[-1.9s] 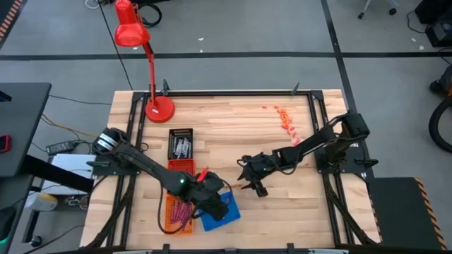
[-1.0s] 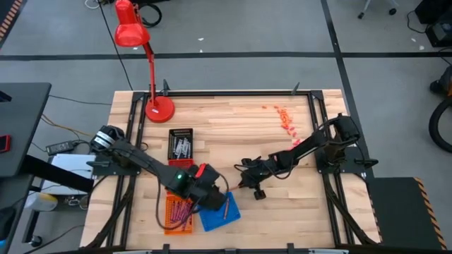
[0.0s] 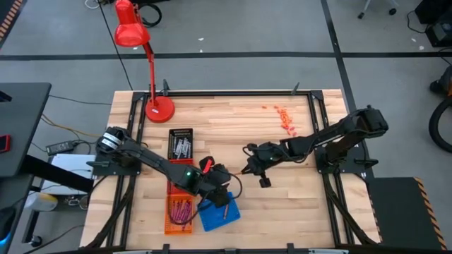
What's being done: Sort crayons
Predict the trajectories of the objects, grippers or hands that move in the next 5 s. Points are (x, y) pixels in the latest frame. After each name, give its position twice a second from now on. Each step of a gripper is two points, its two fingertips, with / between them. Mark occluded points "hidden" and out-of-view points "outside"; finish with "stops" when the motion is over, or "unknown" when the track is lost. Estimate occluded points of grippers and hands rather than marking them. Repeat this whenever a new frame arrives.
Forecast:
orange crayon: (236, 175) (236, 176) (235, 178) hidden hidden hidden hidden (211, 205) stops
robot's left gripper: (225, 174)/(229, 183) (231, 172)/(235, 181) (233, 176)/(234, 178) (224, 195)/(225, 197) (220, 213)/(222, 215) (219, 214)/(223, 218) (210, 189)/(214, 192) (206, 171)/(213, 175) (205, 168)/(213, 172) (205, 173)/(212, 177) (206, 177)/(212, 181)
robot's right gripper: (242, 173)/(242, 172) (242, 174)/(242, 173) (241, 176)/(241, 175) (243, 176)/(241, 169) (241, 167)/(240, 159) stops

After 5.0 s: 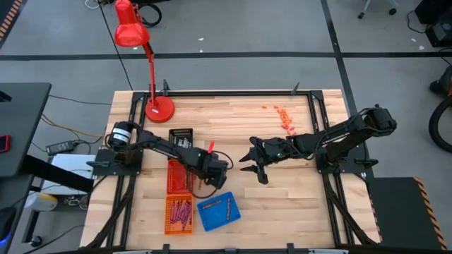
orange crayon: (201, 181) (201, 181) (198, 180) (197, 179) hidden hidden hidden (220, 216) stops
robot's left gripper: (206, 177)/(212, 181) (206, 178)/(210, 181) (207, 179)/(208, 179) (210, 179)/(210, 180) (220, 185)/(220, 186) (219, 211)/(220, 212) (215, 213)/(216, 216) (215, 210)/(218, 213) (216, 184)/(218, 185) (203, 178)/(207, 180) (199, 177)/(203, 180)

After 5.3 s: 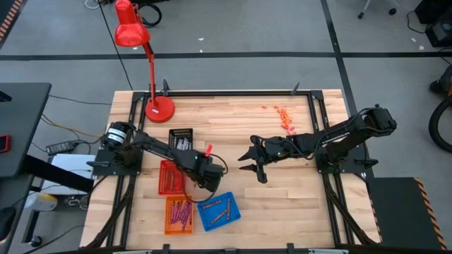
robot's left gripper: (198, 177)/(203, 180) (196, 175)/(200, 178) (194, 175)/(198, 178) (198, 176)/(201, 179) (199, 177)/(201, 179) (201, 176)/(202, 177) (202, 173)/(202, 174) (203, 162)/(207, 166) (203, 163)/(206, 168) (202, 164)/(204, 168) (200, 166)/(201, 169)

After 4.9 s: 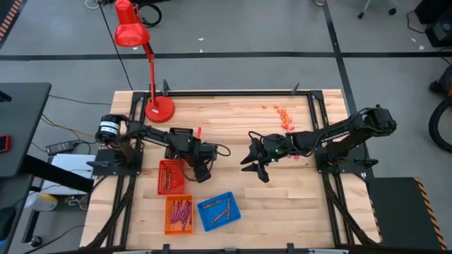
robot's left gripper: (200, 166)/(202, 170) (202, 166)/(202, 166) (211, 170)/(211, 170) (220, 206)/(220, 207) (215, 209)/(216, 211) (219, 205)/(222, 208) (209, 181)/(212, 184) (202, 173)/(203, 177) (195, 172)/(197, 178) (194, 172)/(197, 178) (196, 175)/(196, 176)
robot's right gripper: (242, 170)/(241, 164) (241, 169)/(240, 163) (244, 166)/(243, 160) (242, 164)/(241, 158) (242, 165)/(242, 160) (242, 165)/(241, 159) (242, 162)/(241, 157) stops

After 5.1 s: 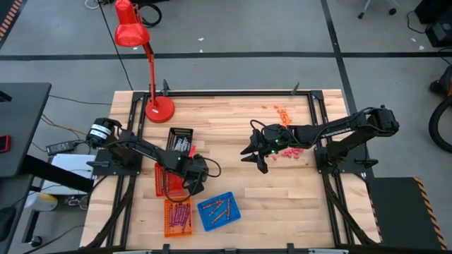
robot's left gripper: (196, 175)/(196, 176) (198, 176)/(199, 177) (210, 185)/(211, 186) (219, 204)/(219, 205) (215, 209)/(215, 210) (213, 205)/(217, 211) (215, 184)/(217, 187) (202, 154)/(203, 155) (193, 142)/(193, 143) (186, 143)/(186, 144) (181, 142)/(181, 142)
robot's right gripper: (241, 160)/(241, 154) (241, 158)/(241, 153) (241, 158)/(241, 153) (241, 158)/(241, 153) (241, 158)/(241, 153) (241, 158)/(241, 153) (245, 140)/(245, 135) (257, 134)/(257, 130) (261, 135)/(261, 131) (266, 127)/(266, 123) (273, 107)/(274, 103)

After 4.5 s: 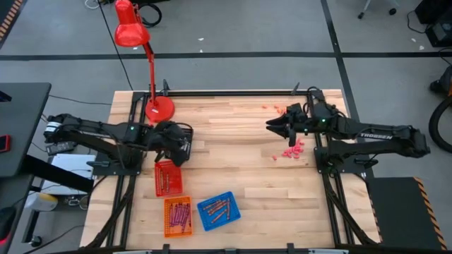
robot's left gripper: (186, 143)/(186, 144) (181, 142)/(181, 142) (174, 136)/(175, 137) (174, 143)/(174, 143) (174, 143)/(174, 143) (172, 135)/(172, 135) (169, 131)/(169, 131) stops
robot's right gripper: (266, 127)/(266, 123) (273, 107)/(274, 103) (292, 80)/(293, 77) (290, 84)/(290, 82) (294, 88)/(296, 86) (292, 105)/(292, 103) (290, 107)/(291, 105) stops

